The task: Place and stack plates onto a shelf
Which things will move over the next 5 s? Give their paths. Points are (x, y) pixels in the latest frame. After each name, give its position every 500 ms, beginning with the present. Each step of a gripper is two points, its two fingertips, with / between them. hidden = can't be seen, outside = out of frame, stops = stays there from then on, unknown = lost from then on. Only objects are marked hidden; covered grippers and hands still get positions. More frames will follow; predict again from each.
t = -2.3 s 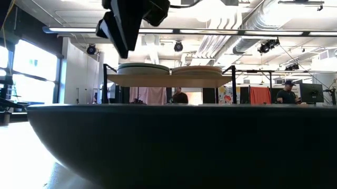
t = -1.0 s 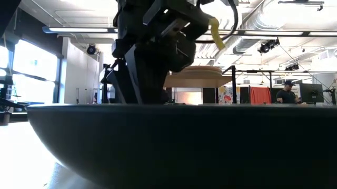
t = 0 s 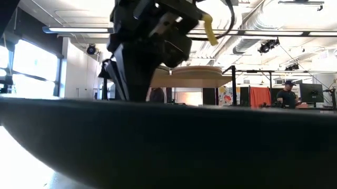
dark green plate: (184, 146) (158, 58) (151, 27) (146, 38) (143, 51) (142, 60) (142, 64) stops
robot's left gripper: (135, 118)/(135, 118) (126, 60)/(126, 60) (123, 34)/(124, 34) (121, 39)/(121, 39) (121, 50)/(121, 50) (121, 61)/(121, 61) (123, 65)/(123, 65) (121, 65)/(123, 64) (123, 47)/(126, 45) (107, 17)/(109, 14) (79, 12)/(80, 8)
robot's right gripper: outside outside outside (217, 5)/(215, 7) (210, 18)/(210, 20) (206, 22)/(206, 23) (205, 22)/(206, 23) (205, 22)/(206, 23) (206, 20)/(206, 21) (219, 20)/(219, 22) (226, 34)/(227, 36)

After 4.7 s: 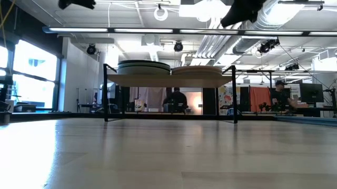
robot's left gripper: (96, 9)/(97, 6) (72, 21)/(72, 18) (74, 28)/(75, 24) (85, 53)/(86, 50) (90, 64)/(90, 62) (88, 67)/(89, 66) (88, 67)/(89, 66) (88, 67)/(89, 66) (89, 66)/(89, 64) (90, 63)/(89, 61) (89, 60)/(88, 57)
robot's right gripper: (220, 23)/(221, 24) (229, 48)/(230, 50) (227, 55)/(228, 57) (231, 68)/(231, 70) (241, 87)/(241, 89) (247, 95)/(246, 96) (248, 97)/(248, 98) (251, 102)/(250, 103) (251, 101)/(251, 102) (251, 60)/(250, 63) (258, 34)/(257, 37)

